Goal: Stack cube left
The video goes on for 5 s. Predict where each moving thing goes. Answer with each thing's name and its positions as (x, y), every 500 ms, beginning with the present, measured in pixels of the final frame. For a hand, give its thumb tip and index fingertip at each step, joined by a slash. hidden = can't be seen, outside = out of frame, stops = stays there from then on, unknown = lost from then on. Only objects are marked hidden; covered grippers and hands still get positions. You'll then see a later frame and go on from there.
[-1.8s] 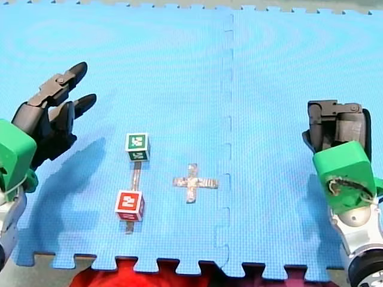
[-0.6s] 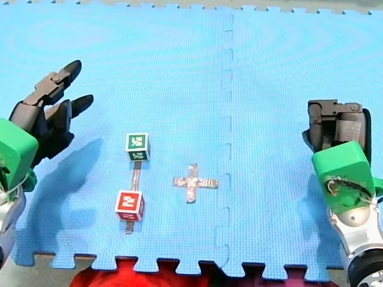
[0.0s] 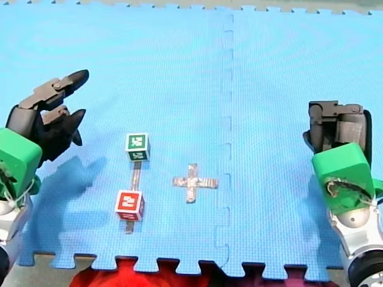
red cube: (130, 206) (130, 206) (130, 206) (130, 206) (130, 206) (130, 206) (130, 206) (130, 206) (130, 204) (129, 206) (126, 213)
left robot hand: (84, 110)/(87, 72) (83, 123)/(94, 85) (82, 147)/(102, 108) (80, 160)/(104, 121) (86, 181)/(112, 141) (104, 193)/(129, 149) (118, 199)/(141, 151) (127, 208)/(150, 155) (131, 218)/(156, 163) (128, 222)/(151, 177) (120, 220)/(136, 198)

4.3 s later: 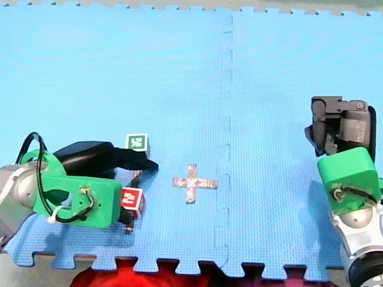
red cube: (130, 203) (128, 210) (125, 217) (119, 225) stops
left robot hand: (132, 222)/(157, 167) (124, 221)/(143, 188) (116, 219)/(129, 209) (127, 213)/(139, 203) (137, 206)/(151, 197) (138, 204)/(154, 187) (116, 227)/(149, 162) (90, 229)/(125, 164) (89, 231)/(121, 171) (92, 230)/(126, 169) (93, 236)/(127, 185)
right robot hand: (306, 129)/(320, 151) (304, 129)/(318, 152) (301, 129)/(315, 152) (299, 127)/(313, 150) (294, 130)/(309, 151) (291, 131)/(305, 152) (293, 129)/(307, 152) (300, 126)/(313, 149) (306, 124)/(319, 147) (308, 120)/(321, 143) (308, 118)/(321, 142)

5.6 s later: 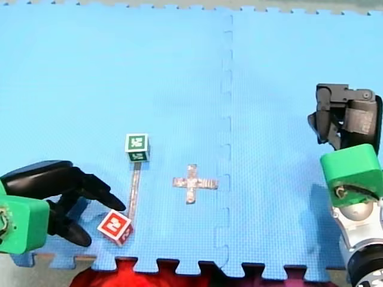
red cube: (116, 227) (116, 227) (116, 227) (116, 227) (116, 227) (116, 228) (117, 229) (117, 230) (117, 229) (126, 217) (140, 197)
left robot hand: (90, 243)/(124, 209) (97, 238)/(129, 204) (100, 240)/(132, 198) (99, 245)/(136, 192) (105, 252)/(141, 205) (110, 257)/(144, 216) (114, 256)/(146, 222) (114, 251)/(147, 222) (116, 249)/(145, 220) (124, 237)/(154, 209) (137, 217)/(169, 188)
right robot hand: (309, 117)/(323, 141) (309, 117)/(323, 141) (309, 118)/(323, 141) (309, 116)/(323, 139) (312, 113)/(325, 136) (314, 111)/(327, 134) (313, 110)/(327, 133) (314, 111)/(327, 134) (315, 112)/(328, 135) (310, 114)/(323, 137) (302, 117)/(315, 140)

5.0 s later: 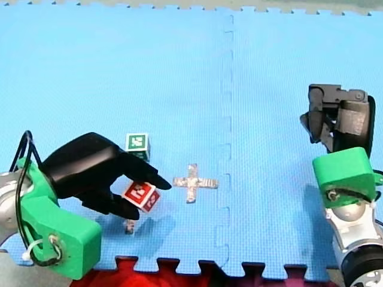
red cube: (141, 196) (155, 167) (169, 145) (169, 152) (172, 152) (178, 154) (185, 159) (186, 165) (183, 175) stops
left robot hand: (138, 216)/(170, 187) (151, 189)/(184, 159) (165, 167)/(196, 138) (167, 171)/(195, 144) (170, 171)/(197, 145) (175, 174)/(202, 147) (182, 177)/(210, 152) (184, 183)/(211, 158) (180, 191)/(206, 167) (178, 192)/(203, 168) (181, 191)/(206, 166)
right robot hand: (301, 117)/(315, 140) (301, 119)/(314, 142) (299, 120)/(312, 142) (297, 119)/(310, 143) (295, 116)/(307, 140) (293, 116)/(305, 139) (293, 114)/(306, 138) (294, 112)/(306, 136) (293, 110)/(305, 134) (290, 110)/(303, 134) (288, 110)/(300, 134)

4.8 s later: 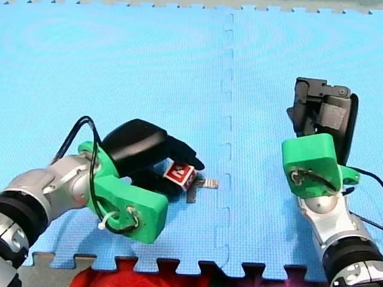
red cube: (180, 175) (186, 173) (200, 178) (202, 179) (202, 178) (204, 178) (200, 178) (185, 172) (182, 174) (180, 177) (179, 178)
left robot hand: (178, 192)/(203, 167) (186, 190)/(210, 165) (196, 195)/(224, 170) (199, 197)/(227, 172) (199, 196)/(226, 169) (200, 196)/(227, 171) (196, 196)/(224, 171) (181, 188)/(209, 163) (178, 190)/(205, 165) (177, 196)/(205, 166) (175, 209)/(212, 145)
right robot hand: (288, 110)/(300, 134) (287, 110)/(300, 134) (289, 110)/(301, 134) (290, 111)/(302, 135) (293, 113)/(304, 138) (295, 115)/(307, 140) (295, 116)/(307, 141) (296, 116)/(308, 140) (295, 115)/(307, 140) stops

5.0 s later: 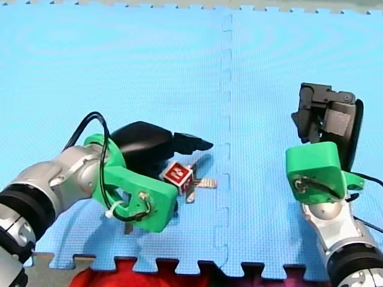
left robot hand: (175, 209)/(212, 145) (175, 208)/(212, 143) (174, 200)/(211, 136) (157, 176)/(194, 106) (143, 157)/(174, 82) (124, 145)/(140, 91) (114, 136)/(125, 97) (110, 143)/(122, 103) (111, 161)/(120, 115) (121, 160)/(132, 111) (127, 170)/(141, 126)

